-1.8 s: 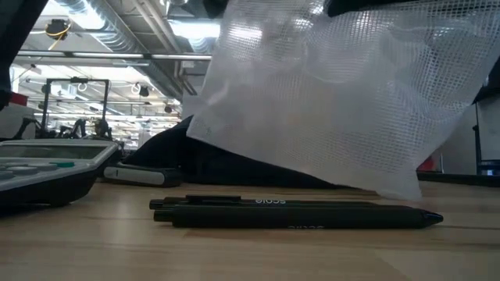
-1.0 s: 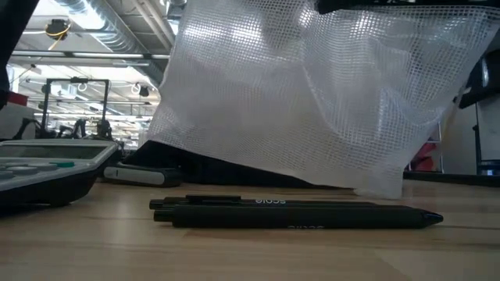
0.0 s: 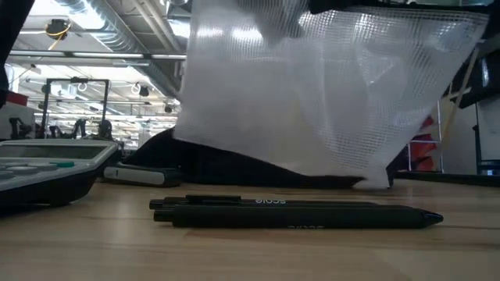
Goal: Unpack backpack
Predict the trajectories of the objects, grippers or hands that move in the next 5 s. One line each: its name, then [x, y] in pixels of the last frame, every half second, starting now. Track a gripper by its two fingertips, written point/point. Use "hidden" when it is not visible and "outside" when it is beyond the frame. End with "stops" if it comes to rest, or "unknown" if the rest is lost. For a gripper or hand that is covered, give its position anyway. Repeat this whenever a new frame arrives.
white mesh zipper pouch: [319, 82] [304, 84] [304, 94] [334, 99] [353, 112] [360, 115] [361, 116] [361, 116] [363, 114] [373, 105] [383, 97]
left gripper: [283, 43]/[273, 41] [292, 43]/[282, 41] [303, 52]/[294, 49] [322, 72]/[314, 68] [355, 78]/[345, 76] [353, 87]/[346, 84] [352, 93]/[344, 89] [352, 94]/[344, 90] [354, 92]/[347, 89] [369, 79]/[360, 75] [383, 65]/[374, 62]
right gripper: [309, 7]/[313, 13] outside outside outside outside outside [471, 83]/[498, 106] [458, 100]/[498, 127] [447, 114]/[498, 144] outside outside

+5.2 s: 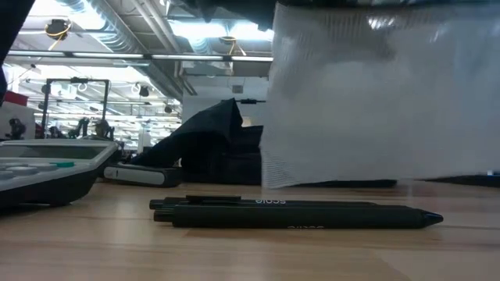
white mesh zipper pouch: [387, 94] [394, 69] [398, 62] [395, 79] [383, 101] [374, 108] [372, 108] [370, 110] stops
pink eraser: hidden hidden hidden [375, 162] [345, 173] [328, 180] [328, 180] hidden hidden hidden hidden
black click pen: [298, 217] [298, 217] [298, 217] [298, 217] [298, 217] [298, 217] [298, 217] [299, 217] [299, 218] [300, 219] [335, 186]
left gripper: [389, 59]/[380, 56] outside outside [391, 33]/[381, 30] [366, 51]/[357, 47] [349, 54]/[340, 51] [347, 52]/[338, 49] [346, 55]/[338, 53] stops
right gripper: outside outside outside outside outside outside [359, 190]/[439, 264] [344, 195]/[413, 260] [318, 204]/[369, 255] [293, 213]/[325, 249] [337, 182]/[364, 211]

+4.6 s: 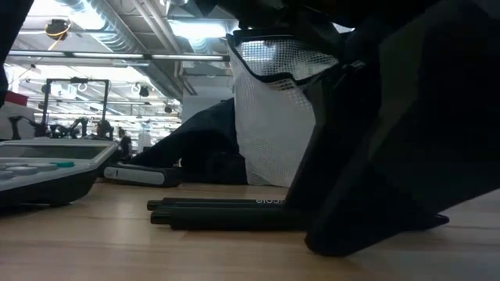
white mesh zipper pouch: [367, 113] [368, 113] [370, 112] [371, 112] [371, 107] [370, 90] [365, 82] [361, 79] [359, 81] [361, 87] [344, 109]
pink eraser: hidden hidden hidden [328, 183] [330, 183] [342, 178] [339, 165] [338, 159] [342, 163] [337, 167] [315, 177]
black click pen: [300, 219] [343, 178] [386, 136] [430, 94] hidden hidden hidden hidden hidden hidden hidden
left gripper: [348, 59]/[339, 56] [349, 56]/[340, 54] [350, 54]/[341, 51] [352, 52]/[342, 48] [353, 43]/[344, 41] [367, 33]/[358, 30] [366, 23]/[357, 20] [364, 17]/[354, 13] [361, 18]/[352, 15] [354, 36]/[344, 32] [332, 69]/[324, 66]
right gripper: [287, 215]/[316, 248] [349, 174]/[376, 202] [411, 134]/[436, 156] [473, 94]/[496, 109] outside outside outside outside outside outside [331, 183]/[362, 197]

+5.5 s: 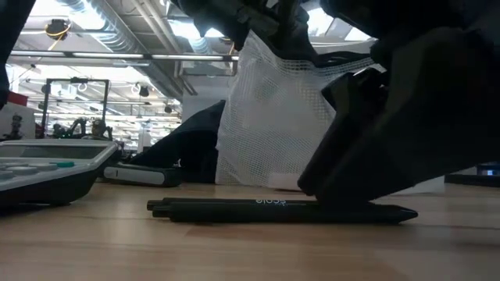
black click pen: [284, 212] [287, 214] [294, 211] [302, 207] [278, 199] [241, 197] [234, 204] stops
black click pen: [266, 207] [266, 207] [262, 207] [257, 208] [259, 215] [263, 222] [263, 222] [263, 222] [266, 221] [274, 222] [303, 225]
right gripper: [305, 191]/[325, 206] [313, 207]/[344, 229] outside outside outside [334, 90]/[353, 105] [290, 127]/[329, 144] [261, 161]/[309, 184] [247, 193]/[299, 216] [262, 204]/[313, 219] [304, 210]/[345, 223]

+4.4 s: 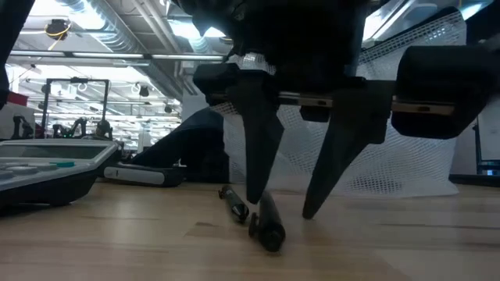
pink eraser: [311, 183] [314, 183] [317, 183] [319, 183] [318, 183] [317, 183] [318, 183] stops
black click pen: [268, 221] [297, 224] [327, 228] [355, 232] [405, 149] [445, 51] hidden hidden [286, 51] hidden hidden
left gripper: [328, 78]/[320, 75] [329, 77]/[322, 74] [331, 76]/[323, 73] [332, 75]/[324, 72] [333, 74]/[325, 71] [334, 73]/[326, 70] [334, 73]/[327, 70] [336, 72]/[328, 69] stops
right gripper: [253, 203]/[307, 218] [296, 209]/[339, 222] [338, 215]/[370, 226] [374, 221]/[399, 231] [422, 167]/[450, 176] [459, 101]/[491, 111] outside outside [311, 28]/[318, 32] outside outside

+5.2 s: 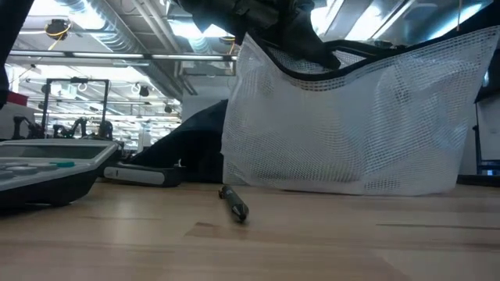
black click pen: [234, 204] [234, 204] [234, 204] [237, 204] [252, 204] [282, 207] [324, 196] [369, 116] [361, 34] hidden [285, 91]
right gripper: outside outside [238, 146]/[316, 159] [226, 180]/[291, 195] [238, 190]/[287, 205] [268, 201]/[300, 213] [311, 199]/[337, 203] [358, 105]/[387, 105] outside outside outside

